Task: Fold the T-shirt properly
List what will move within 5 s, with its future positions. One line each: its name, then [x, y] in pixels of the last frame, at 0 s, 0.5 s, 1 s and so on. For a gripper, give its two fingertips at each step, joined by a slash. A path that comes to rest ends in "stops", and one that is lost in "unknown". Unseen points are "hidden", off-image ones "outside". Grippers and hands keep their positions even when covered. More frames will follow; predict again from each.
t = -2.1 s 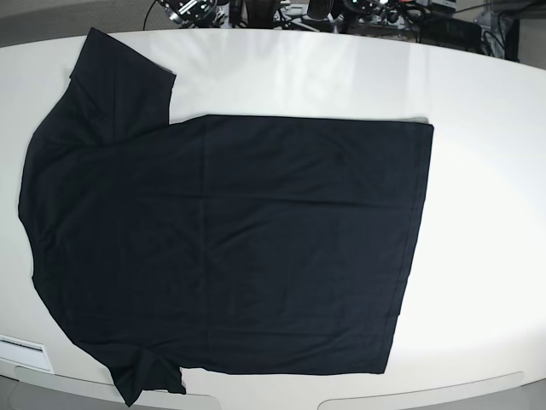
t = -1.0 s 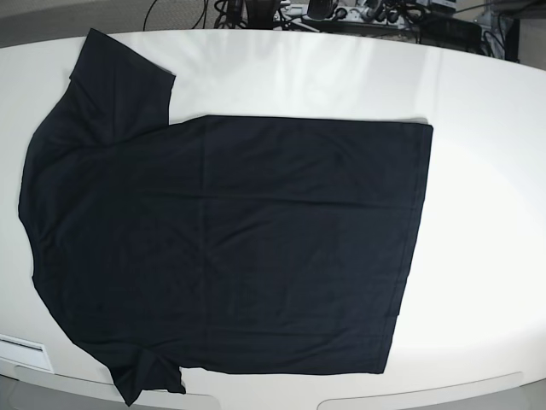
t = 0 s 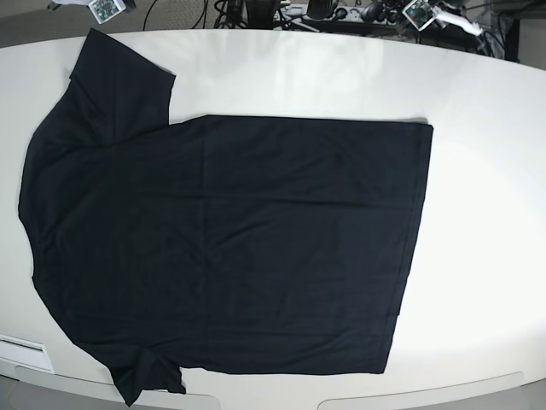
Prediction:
black T-shirt: [211, 229] [211, 229] [210, 230] [210, 230] [210, 230] [208, 227] [201, 199] [200, 170] [202, 176] [200, 198] [200, 205]
robot's left gripper: [395, 25]/[394, 25] [411, 108]/[411, 108] [416, 121]/[418, 89] [397, 119]/[398, 113] [394, 121]/[395, 119] [394, 123]/[394, 121] [413, 93]/[413, 91] [415, 44]/[416, 42] [420, 80]/[420, 78] [400, 149]/[400, 147] [394, 188]/[394, 186]
robot's right gripper: [134, 4]/[132, 5] [142, 78]/[141, 79] [147, 74]/[145, 75] [144, 73]/[140, 76] [152, 62]/[127, 78] [116, 88]/[113, 90] [82, 62]/[79, 64] [79, 19]/[76, 21] [72, 47]/[69, 49] [72, 134]/[69, 136] [80, 158]/[78, 160]

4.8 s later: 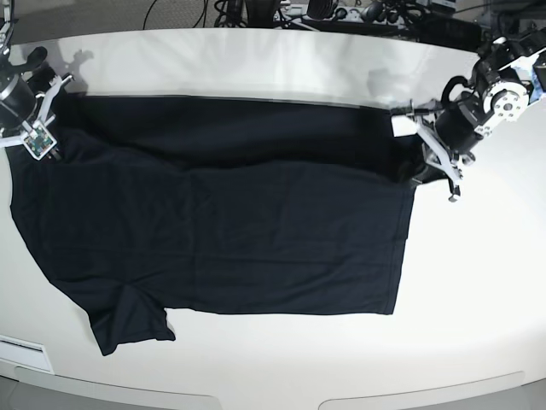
black T-shirt: [200, 203] [200, 209] [200, 209] [204, 179] [208, 148] [208, 141] [206, 140] [201, 134] stops
robot's left gripper: [396, 179]/[396, 177] [408, 224]/[399, 206] [394, 199]/[394, 198] [349, 176]/[349, 175] [376, 95]/[376, 94] [384, 105]/[384, 104] [387, 110]/[387, 109] [391, 121]/[391, 120] [418, 192]/[417, 191] [455, 248]/[450, 248] [407, 242]/[393, 242]
robot's right gripper: [68, 158]/[65, 160] [86, 199]/[61, 217] [82, 190]/[81, 191] [91, 147]/[90, 147] [95, 92]/[94, 92] [92, 81]/[91, 82] [93, 74]/[92, 75] [89, 69]/[88, 70] [65, 149]/[45, 158] [63, 154]/[42, 163] [64, 157]/[43, 165]

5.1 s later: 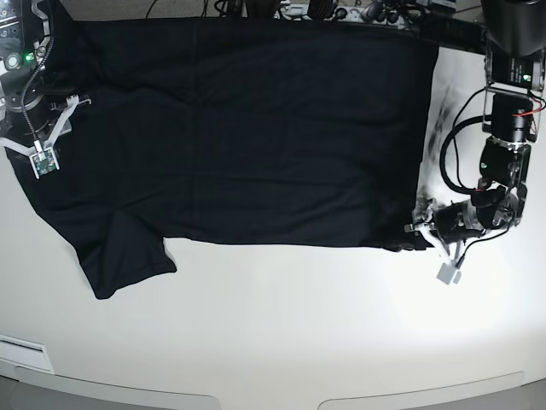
black T-shirt: [201, 134] [201, 134] [201, 134] [202, 134] [215, 139] [220, 139] [230, 134] [239, 119] [234, 101] stops
robot's left gripper: [390, 237]/[377, 236] [379, 230]/[378, 230] [378, 231]/[377, 231] [378, 232]/[377, 232] [390, 252]/[389, 252] [388, 242]/[388, 241] [418, 251]/[417, 251] [433, 247]/[433, 247] [426, 160]/[425, 159] [433, 139]/[430, 132] [428, 123]/[417, 103]
robot's right gripper: [64, 158]/[43, 166] [53, 234]/[34, 237] [66, 259]/[57, 250] [94, 260]/[93, 259] [107, 266]/[106, 266] [99, 216]/[97, 218] [71, 199]/[70, 201] [56, 169]/[54, 170] [52, 158]/[51, 159] [70, 134]/[64, 139] [86, 168]/[65, 183]

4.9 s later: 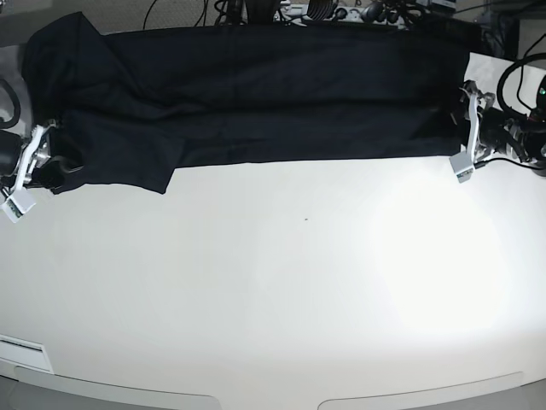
black T-shirt: [236, 98] [236, 103] [238, 111] [197, 130] [187, 134] [188, 134] [188, 134] [191, 136] [208, 143] [214, 151] [176, 158]
robot's left gripper: [429, 119]/[419, 98] [439, 154]/[426, 133] [471, 223]/[454, 209] [451, 204]/[435, 191] [446, 184]/[430, 174] [425, 165]/[408, 164] [379, 148]/[363, 147] [347, 158]/[345, 158] [398, 173]/[395, 174] [370, 183]/[369, 182] [268, 182]/[267, 180]
robot's right gripper: [85, 166]/[66, 183] [103, 164]/[84, 178] [116, 128]/[115, 129] [76, 156]/[74, 156] [56, 191]/[34, 187] outside outside outside [47, 189]/[46, 189] [89, 164]/[88, 164] [90, 162]/[89, 162]

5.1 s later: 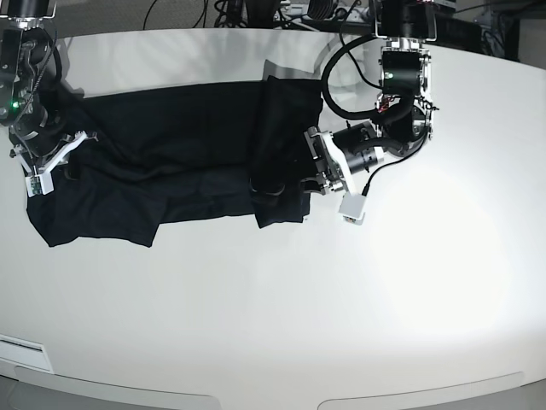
black T-shirt: [167, 159] [159, 159] [158, 159] [158, 160] [157, 162] [158, 166] [159, 168] [171, 173] [180, 174] [189, 173] [115, 196]
robot's left gripper: [258, 193]/[257, 191] [221, 198]/[210, 186] [231, 208]/[212, 198] [251, 209]/[250, 209] [202, 158]/[202, 158] [200, 199]/[200, 199] [229, 183]/[228, 182] [269, 179]/[268, 178] [272, 177]/[271, 177] [270, 175]/[269, 175] [292, 209]/[278, 199]
robot's right gripper: [90, 162]/[89, 162] [94, 159]/[86, 161] [98, 158]/[81, 162] [97, 164]/[81, 167] [96, 167]/[81, 171] [96, 168]/[81, 172] [98, 170]/[83, 173] [38, 232]/[18, 231] [78, 175]/[68, 172] [99, 177]/[97, 176] [21, 216]/[18, 216]

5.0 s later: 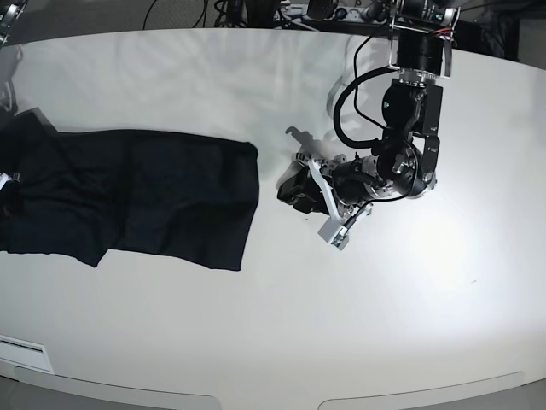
black T-shirt: [115, 196] [129, 205] [159, 204] [190, 203] [214, 202] [214, 202] [214, 202] [215, 202] [227, 199] [243, 196] [242, 196]
robot's left gripper: [292, 209]/[278, 199] [295, 192]/[281, 182] [308, 192]/[294, 183] [307, 192]/[294, 183] [317, 190]/[304, 180] [317, 190]/[304, 181] [317, 190]/[304, 181] [315, 189]/[302, 180] [314, 189]/[301, 180] [321, 187]/[309, 177] [385, 206]/[379, 202]
robot's right gripper: [21, 216]/[18, 216] [89, 235]/[86, 237] [189, 219]/[185, 221] [352, 199]/[333, 236] [163, 273]/[131, 285] [160, 217]/[132, 229] [177, 217]/[158, 229] [196, 224]/[195, 225] [316, 189]/[312, 194] [322, 230]/[314, 245] [250, 222]/[249, 223]

